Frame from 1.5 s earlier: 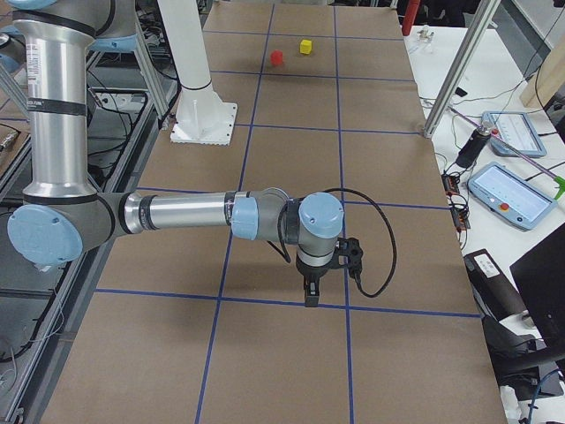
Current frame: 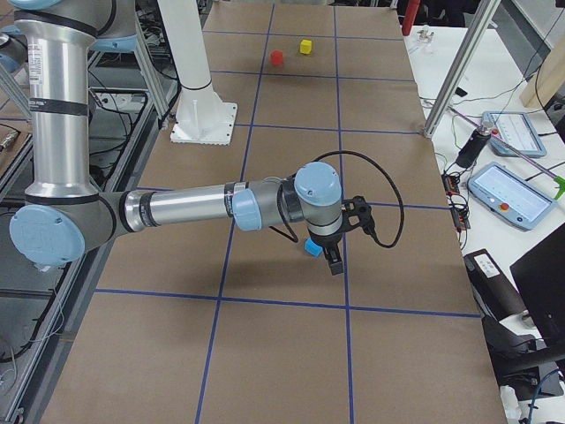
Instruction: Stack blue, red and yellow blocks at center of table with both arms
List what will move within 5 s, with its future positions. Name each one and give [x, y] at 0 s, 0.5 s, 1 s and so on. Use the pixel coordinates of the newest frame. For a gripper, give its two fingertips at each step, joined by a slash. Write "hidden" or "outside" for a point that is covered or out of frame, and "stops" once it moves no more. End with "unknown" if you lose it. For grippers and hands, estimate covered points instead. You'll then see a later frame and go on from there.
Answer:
blue block: [314, 246] [314, 246] [314, 246] [314, 246] [319, 240] [324, 232] [329, 225] [335, 189] [325, 149] [317, 125] [310, 125]
robot's right gripper: [326, 240]/[336, 270] [327, 216]/[341, 242] [319, 202]/[337, 221] [314, 227]/[333, 244] [309, 234]/[328, 250] [306, 242]/[320, 254] [320, 229]/[331, 238] [334, 190]/[341, 200] [324, 141]/[327, 150] [315, 122]/[315, 129] [308, 122]/[308, 130]

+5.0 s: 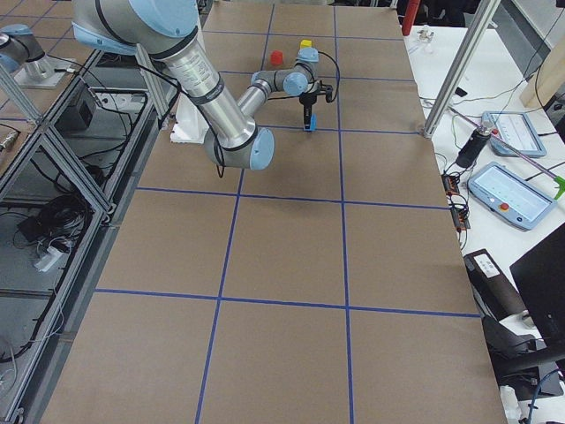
robot's left gripper: outside outside outside outside [333, 2]/[328, 9] [320, 23]/[316, 29] [303, 33]/[298, 39] [289, 45]/[284, 52] [282, 51]/[276, 58] [280, 54]/[274, 61] [279, 56]/[275, 61]
robot's right gripper: [308, 122]/[308, 130] [308, 122]/[308, 130] [311, 107]/[312, 120] [335, 106]/[338, 120] [357, 136]/[365, 153] [363, 186]/[378, 207] [342, 241]/[359, 267] [315, 274]/[328, 304] [308, 280]/[318, 311] [305, 282]/[315, 313] [304, 283]/[314, 314]

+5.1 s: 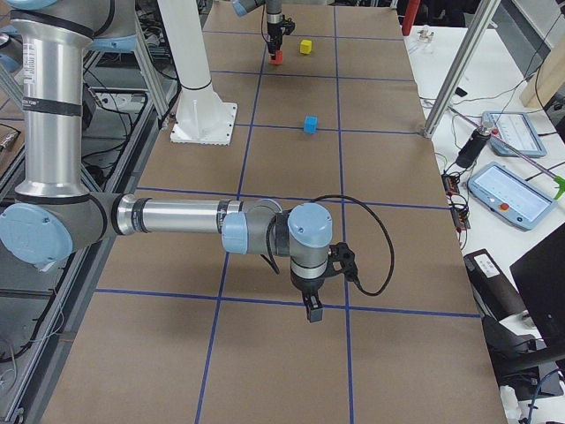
red block: [276, 57] [289, 63] [298, 72] [304, 88] [309, 105] [312, 113] stops
robot's left gripper: [279, 56]/[275, 60] [290, 59]/[287, 63] [307, 72]/[305, 78] [318, 96]/[317, 102] [315, 108]/[312, 116] stops

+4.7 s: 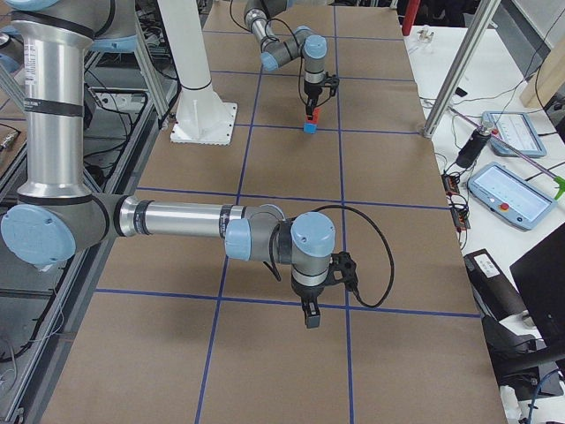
robot's left gripper: [315, 113]/[312, 120] [315, 108]/[310, 121] [317, 99]/[312, 111] [326, 62]/[320, 72] [335, 24]/[326, 33] [325, 23]/[317, 31] [318, 28]/[312, 36] [311, 38]/[306, 46] [308, 41]/[303, 49] [308, 46]/[305, 52] [311, 47]/[308, 51]

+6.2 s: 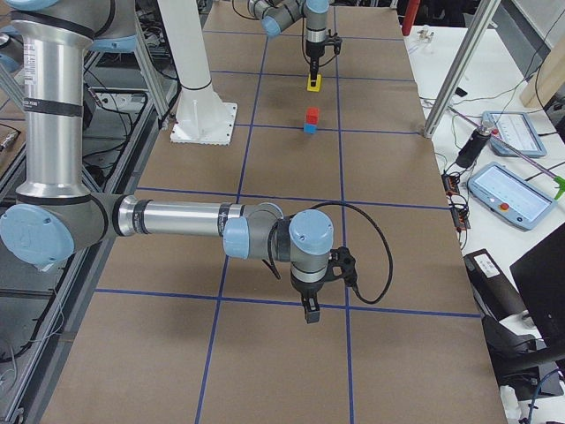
yellow block: [313, 83] [314, 94] [314, 101] [312, 104] [310, 106] stops
robot's left gripper: [315, 78]/[315, 85] [315, 92]/[315, 99] [316, 98]/[315, 105] [315, 100]/[313, 108] [312, 102]/[311, 110] [313, 102]/[311, 110] [316, 95]/[314, 106] [326, 75]/[324, 87] [333, 35]/[327, 46] [331, 0]/[325, 10] outside

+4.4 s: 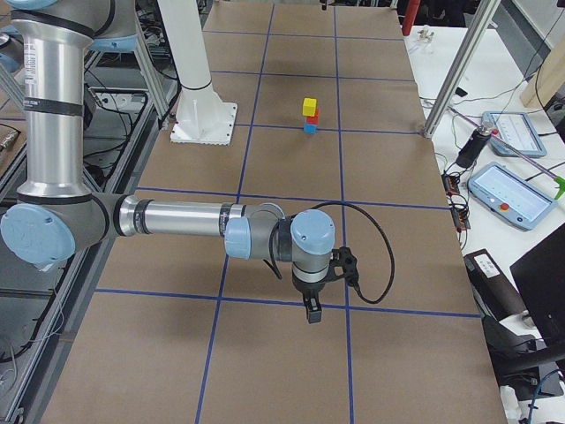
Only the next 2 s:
robot's left gripper: [333, 3]/[326, 12] outside outside stops

